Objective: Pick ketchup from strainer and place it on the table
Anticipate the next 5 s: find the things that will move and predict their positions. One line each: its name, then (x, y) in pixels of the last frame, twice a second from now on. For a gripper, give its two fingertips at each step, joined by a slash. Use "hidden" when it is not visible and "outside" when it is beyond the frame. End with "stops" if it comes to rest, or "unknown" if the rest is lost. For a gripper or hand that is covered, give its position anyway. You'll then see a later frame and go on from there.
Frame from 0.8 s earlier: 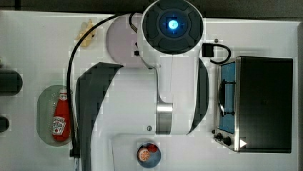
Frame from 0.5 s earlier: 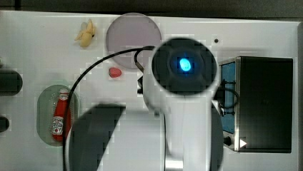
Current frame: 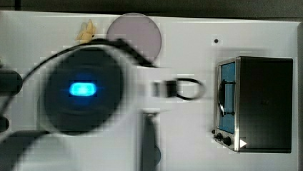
red ketchup bottle: hidden hidden (62, 117) (62, 117) (62, 117) (63, 115) (63, 113) (51, 111) (40, 108) (70, 84) hidden
gripper: (144, 107)/(117, 84) (66, 113)/(37, 105) (32, 124)/(3, 124) (55, 122)/(31, 122) (68, 128)/(46, 128) (73, 121)/(53, 120) (68, 118)/(54, 117) (53, 121)/(37, 118) (33, 120)/(14, 115) (67, 94)/(48, 87) (139, 70)/(124, 58)

